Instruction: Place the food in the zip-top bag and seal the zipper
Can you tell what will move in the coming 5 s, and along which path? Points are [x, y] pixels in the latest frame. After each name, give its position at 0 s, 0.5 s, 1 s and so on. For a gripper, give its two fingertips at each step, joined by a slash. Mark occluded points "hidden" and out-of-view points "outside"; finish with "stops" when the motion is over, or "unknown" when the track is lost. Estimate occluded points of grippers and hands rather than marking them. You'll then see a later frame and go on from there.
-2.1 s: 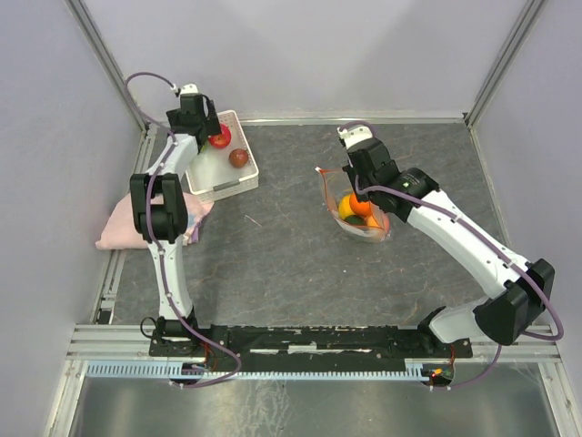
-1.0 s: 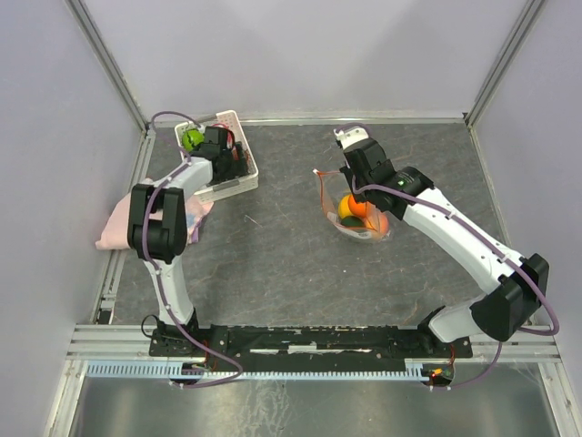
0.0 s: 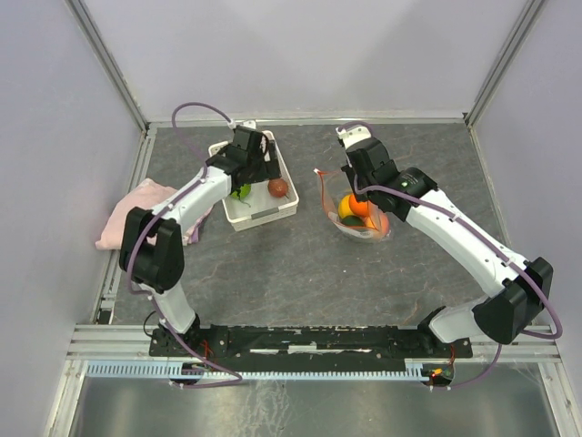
green toy watermelon: [240, 188] [236, 183] [236, 181] [240, 185] [243, 187] [243, 188] [246, 185] [268, 182] [303, 174] [327, 186] [337, 193]
robot's left gripper: [248, 178]/[275, 173] [227, 176]/[254, 170] [222, 176]/[249, 172] [226, 180]/[252, 176] [229, 183]/[255, 179] [231, 187]/[256, 183] [233, 180]/[258, 173] [262, 171]/[286, 168] [305, 164]/[324, 176] [336, 172]/[349, 198] [344, 180]/[357, 204]

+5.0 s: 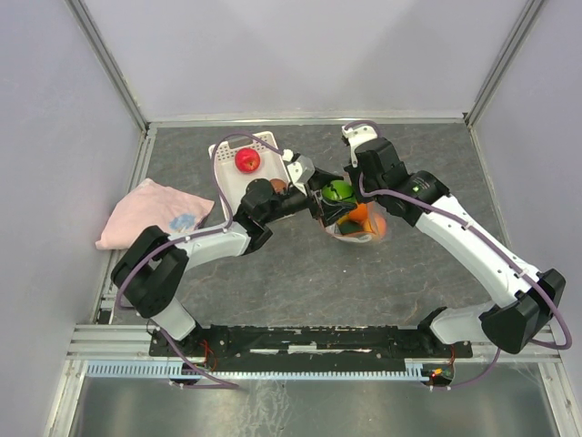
green toy watermelon: [337, 193] [336, 194] [337, 200] [340, 217] [347, 224] [347, 222] [345, 226] [343, 230] [345, 227] [354, 225] [379, 228]
clear zip-top bag with orange zipper: [354, 208] [353, 209] [352, 211] [352, 211] [354, 213] [353, 211] [349, 212] [345, 214] [345, 211] [347, 211] [368, 217]
orange: [357, 211] [362, 211] [365, 210] [366, 210] [364, 208] [361, 206] [354, 207] [346, 208] [348, 207] [356, 205] [373, 207]
yellow lemon: [345, 215] hidden hidden [354, 208] [351, 204] [349, 205] [343, 208] [335, 211] [333, 210] [338, 205] [359, 213]
dark green avocado: [350, 229] [346, 224] [352, 226] [353, 228] hidden hidden hidden hidden [331, 224] [335, 220] [364, 230]
peach: [375, 226] [373, 230] [373, 232] [375, 233] [381, 227] [377, 229] [368, 232] [357, 235] [357, 237] [366, 236] [399, 229]
robot's left gripper: [344, 179]/[356, 204] [337, 181]/[354, 200] [333, 181]/[353, 198] [317, 178]/[341, 191] [310, 202]/[328, 205] [323, 212]/[323, 212] [317, 203]/[317, 203] [325, 211]/[325, 211] [325, 208]/[325, 208] [315, 202]/[315, 202] [310, 198]/[326, 200]
robot's right gripper: [359, 185]/[359, 185] [360, 186]/[360, 186] [360, 187]/[360, 187] [360, 187]/[360, 187] [360, 187]/[360, 187] [363, 186]/[363, 186] [380, 182]/[380, 182] [366, 189]/[371, 187] [367, 193]/[371, 191] [380, 185]/[380, 185] [380, 182]/[380, 182]

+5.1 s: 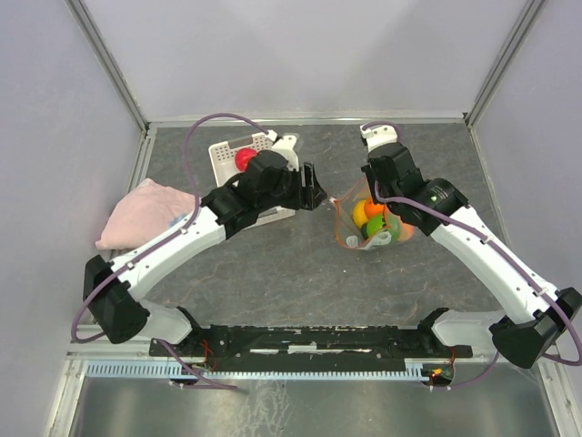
green toy watermelon: [383, 229] [363, 227] [372, 228] [367, 228] stops
small brown fruit: hidden hidden [278, 189] [277, 188] [272, 188] [268, 187] [266, 187] [266, 188] [266, 187] [282, 187] [313, 195]
clear zip-top bag with orange zipper: [371, 218] [356, 213] stops
orange: [376, 208] [360, 207] [365, 208] stops
yellow lemon: [362, 214] [343, 209] [349, 213] [347, 211] [347, 211] [347, 211] [347, 211] [347, 211] [347, 211] [347, 211] hidden
dark green avocado: [368, 231] [345, 227] [356, 232] [351, 229] stops
peach: [403, 229] [378, 231] [388, 229] [385, 232] stops
robot's left gripper: [305, 191]/[325, 194] [273, 186]/[295, 185] [262, 189]/[282, 183] [265, 192]/[284, 184] [265, 190]/[283, 182] [256, 182]/[277, 172] [256, 183]/[277, 174] [256, 189]/[276, 182] [255, 191]/[273, 186] [270, 180]/[289, 177] [312, 188]/[330, 197]

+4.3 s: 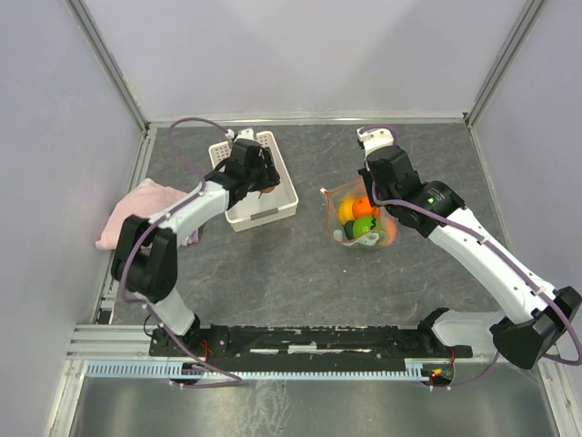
small brown fruit: [266, 184] [298, 191] [329, 198] [352, 203] [348, 206] [344, 209] stops
yellow lemon: [347, 211] hidden hidden hidden hidden hidden [359, 204] [355, 203] stops
peach: [385, 232] [384, 232] [383, 232] [382, 233] [378, 236] [374, 239] [374, 240] [380, 235] stops
robot's left gripper: [259, 182]/[278, 177] [287, 185]/[305, 187] [335, 193]/[351, 207] [351, 192]/[366, 206] [339, 189]/[358, 199] [332, 185]/[355, 193] [327, 185]/[352, 193] [302, 177]/[330, 184] [246, 173]/[276, 169] [234, 172]/[261, 164] [234, 159]/[259, 150]

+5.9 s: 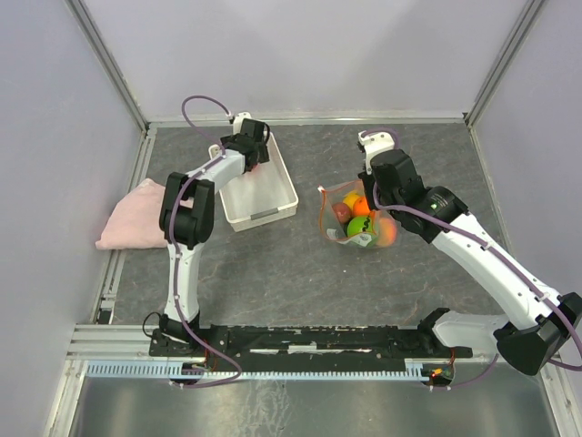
green toy watermelon: [362, 229] [362, 229] [361, 230] [360, 231] [358, 231] [356, 234] [356, 237] [356, 240] [356, 241] [356, 241] [352, 240]
red apple: [249, 162] [247, 167] [266, 175] [299, 193] [333, 214] [340, 208] [338, 210] [340, 212] [342, 213] [343, 214] [338, 213]
orange: [364, 207] [364, 207] [364, 207] [363, 208] [363, 209] [364, 213] [363, 215] [363, 217] [363, 217] [363, 217] [356, 216]
dark green avocado: [348, 229] [348, 229] [348, 229] hidden hidden hidden hidden hidden hidden [343, 234] [337, 233]
peach: [384, 232] [384, 232] [384, 232] [383, 233] [383, 233] [379, 240] [378, 242] [377, 244] [380, 242] [382, 240] [373, 241]
robot's left gripper: [234, 163]/[257, 157] [234, 170]/[258, 165] [255, 179]/[279, 175] [289, 194]/[312, 200] [323, 211]/[344, 225] [330, 202]/[354, 213] [326, 203]/[352, 213] [321, 201]/[349, 212] [305, 204]/[334, 212] [311, 213]/[319, 215] [315, 208]/[315, 208]
robot's right gripper: [371, 188]/[371, 188] [371, 188]/[371, 188] [369, 189]/[369, 189] [366, 193]/[366, 193] [365, 197]/[365, 197] [364, 198]/[364, 198] [363, 200]/[363, 200] [363, 201]/[363, 201] [364, 201]/[364, 201] [363, 203]/[363, 203] [361, 209]/[369, 205]

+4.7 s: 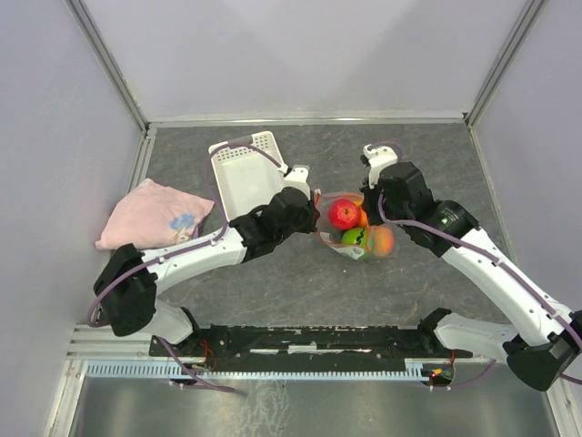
green toy watermelon: [356, 241] [349, 239] [344, 238] [338, 235] [334, 237] [343, 237] [352, 237] stops
small brown fruit: hidden hidden hidden hidden [285, 241] [294, 244] [304, 247] stops
red apple: [343, 214] [334, 213] [328, 212] [314, 212] [300, 222] [307, 224] [315, 225] stops
clear zip-top bag with orange zipper: [355, 225] [345, 222] [337, 219] [322, 218] [314, 229] [321, 230] [328, 231] stops
orange: [363, 217] [352, 215] [344, 214] [328, 218] [316, 228] [325, 228] [334, 228] stops
yellow lemon: [356, 208] hidden hidden hidden [292, 251] [302, 253] [313, 255] stops
dark green avocado: [343, 234] [334, 232] [327, 231] [315, 241] [312, 256] [322, 257] [333, 259] stops
peach: [381, 240] [368, 242] [358, 242] [342, 246] [337, 256] [348, 257] [359, 258] stops
robot's left gripper: [317, 213]/[317, 213] [314, 207]/[314, 207] [311, 209]/[311, 209] [305, 205]/[305, 205] [277, 200]/[286, 199] [243, 196]/[269, 193] [255, 199]/[275, 205] [264, 203]/[279, 214] [277, 208]/[288, 223] [287, 205]/[294, 218] [293, 211]/[293, 211]
robot's right gripper: [364, 205]/[364, 205] [357, 217]/[373, 209] [351, 246]/[368, 231] [350, 230]/[350, 230] [349, 222]/[349, 222] [353, 224]/[353, 224] [363, 220]/[363, 220] [364, 220]/[364, 220] [365, 222]/[365, 222] stops

